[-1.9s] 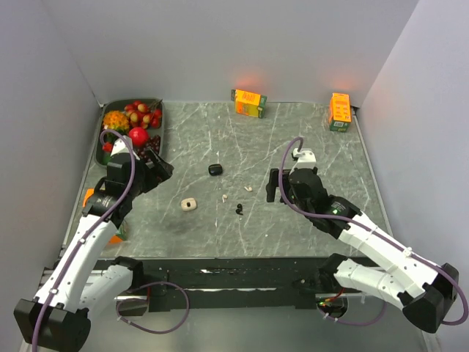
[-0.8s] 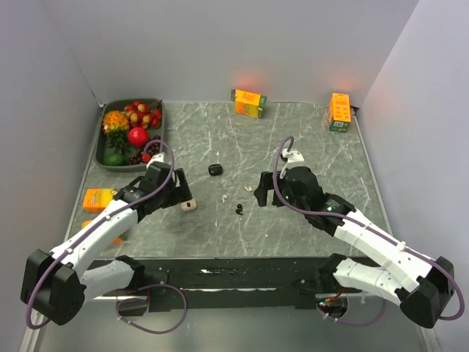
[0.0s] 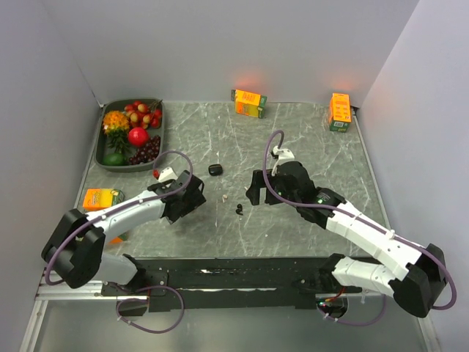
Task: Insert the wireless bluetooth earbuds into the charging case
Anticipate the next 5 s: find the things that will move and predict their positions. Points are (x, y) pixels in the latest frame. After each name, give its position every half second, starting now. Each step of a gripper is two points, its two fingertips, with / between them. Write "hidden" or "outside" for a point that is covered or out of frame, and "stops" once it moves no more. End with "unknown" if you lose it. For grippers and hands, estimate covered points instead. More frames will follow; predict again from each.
beige charging case: hidden hidden (188, 205) (188, 205) (188, 205) (188, 205) hidden hidden hidden (220, 192) (227, 200)
robot's left gripper: (178, 215)/(199, 202) (175, 212)/(198, 202) (174, 210)/(196, 201) (179, 207)/(196, 202) (179, 207)/(198, 200) (179, 208)/(197, 201) (179, 210)/(196, 204) (181, 209)/(194, 205) (205, 187)/(216, 192) (217, 188)/(226, 201) (223, 196)/(230, 210)
robot's right gripper: (247, 193)/(269, 189) (248, 192)/(269, 188) (250, 192)/(272, 189) (250, 193)/(272, 189) (250, 193)/(272, 189) (251, 196)/(272, 192) (251, 197)/(273, 193) (252, 197)/(274, 193) (251, 183)/(273, 178) (246, 188)/(265, 180) (227, 200)/(242, 191)

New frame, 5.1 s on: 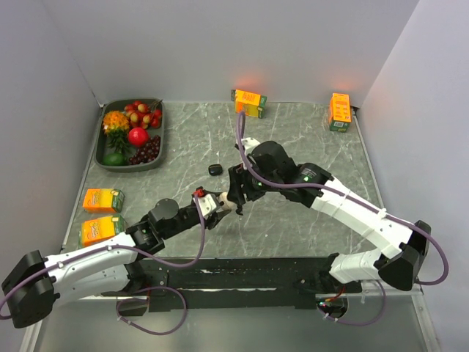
robot's right gripper: (228, 198)/(241, 191) (227, 199)/(227, 199) (224, 202)/(224, 202) (228, 198)/(228, 198) (230, 195)/(234, 193) (224, 199)/(236, 193) (226, 203)/(236, 197) (229, 201)/(239, 196) (237, 198)/(249, 193) (229, 195)/(241, 189) (225, 192)/(234, 189)

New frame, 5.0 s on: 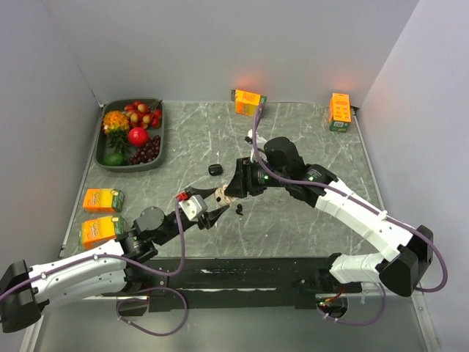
beige charging case: (224, 196) (226, 197) (235, 194) (247, 201) (244, 211) (239, 214) (235, 215) (233, 216) (231, 216) (230, 216) (226, 208)
robot's left gripper: (219, 191)/(228, 205) (219, 190)/(230, 207) (209, 186)/(227, 210) (221, 194)/(232, 221) (229, 196)/(236, 221) (234, 203)/(235, 229) (233, 209)/(234, 229) (233, 217)/(233, 227) (233, 216)/(233, 229) (233, 220)/(233, 226) (230, 216)/(231, 222)
robot's right gripper: (225, 192)/(234, 189) (229, 192)/(230, 192) (239, 189)/(240, 187) (248, 196)/(249, 193) (243, 204)/(243, 202) (236, 209)/(236, 207) (233, 210)/(233, 208) (230, 211)/(230, 208) (228, 210)/(228, 207) (228, 210)/(228, 207) (226, 219)/(227, 197)

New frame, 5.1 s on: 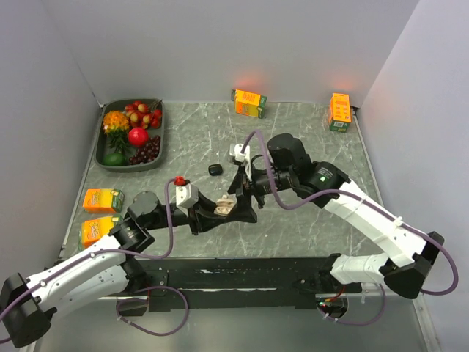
beige charging case: (225, 206) (219, 202) (213, 197) (208, 193) (207, 203) (205, 212) (204, 214) (205, 217) stops
robot's left gripper: (229, 212)/(230, 218) (217, 194)/(220, 199) (213, 175)/(218, 177) (214, 193)/(217, 197) (208, 201)/(212, 205) (210, 216)/(214, 220) (210, 218)/(214, 222) (209, 219)/(213, 223) (209, 220)/(214, 225) stops
robot's right gripper: (225, 218)/(227, 193) (239, 175)/(256, 169) (252, 178)/(268, 174) (254, 176)/(272, 173) (253, 186)/(262, 186) (255, 196)/(255, 196) (246, 186)/(247, 186) (225, 193)/(235, 190) (221, 195)/(231, 192) (221, 197)/(229, 195) (222, 197)/(228, 195)

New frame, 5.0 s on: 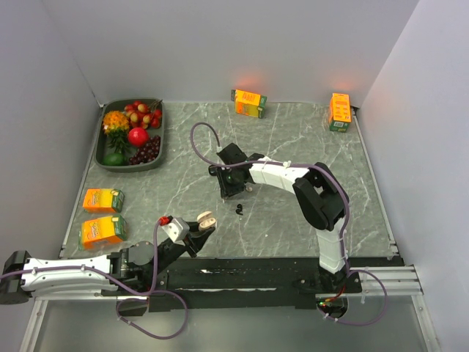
beige charging case: (207, 220) (207, 221) (207, 220) (207, 219) (207, 219) (207, 219) (207, 221) (205, 216) (203, 210) (202, 203) (197, 203)
white earbud: (224, 197) (223, 199) hidden hidden (221, 186) (221, 187) (221, 188) hidden hidden hidden hidden
robot's left gripper: (210, 222)/(214, 227) (210, 223)/(215, 227) (210, 222)/(214, 227) (210, 222)/(214, 226) (210, 221)/(214, 226) (210, 222)/(214, 226) (210, 222)/(214, 227) (206, 217)/(211, 221) (205, 209)/(211, 213) (205, 201)/(210, 205) (202, 204)/(207, 208)
robot's right gripper: (222, 197)/(228, 196) (223, 200)/(225, 199) (227, 195)/(227, 195) (217, 185)/(225, 183) (219, 185)/(228, 185) (218, 186)/(226, 187) (223, 188)/(227, 188) (233, 191)/(236, 190) (246, 197)/(249, 195) (254, 212)/(257, 211) (240, 200)/(243, 198)

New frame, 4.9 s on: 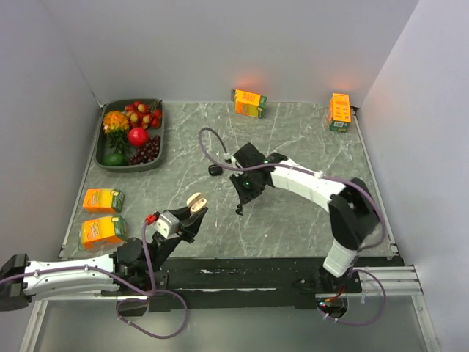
beige charging case: (196, 202) (199, 205) (200, 207) (202, 208) stops
robot's left gripper: (202, 203)/(207, 207) (204, 205)/(209, 210) (205, 207)/(210, 212) (207, 208)/(211, 212) stops
robot's right gripper: (242, 203)/(245, 201) (239, 198)/(245, 194) (254, 186)/(258, 186) (251, 188)/(261, 190) (250, 193)/(250, 193) (253, 190)/(253, 190) (250, 178)/(252, 179) (256, 193)/(256, 193) (248, 192)/(248, 192) (251, 183)/(255, 182) (249, 184)/(262, 186)

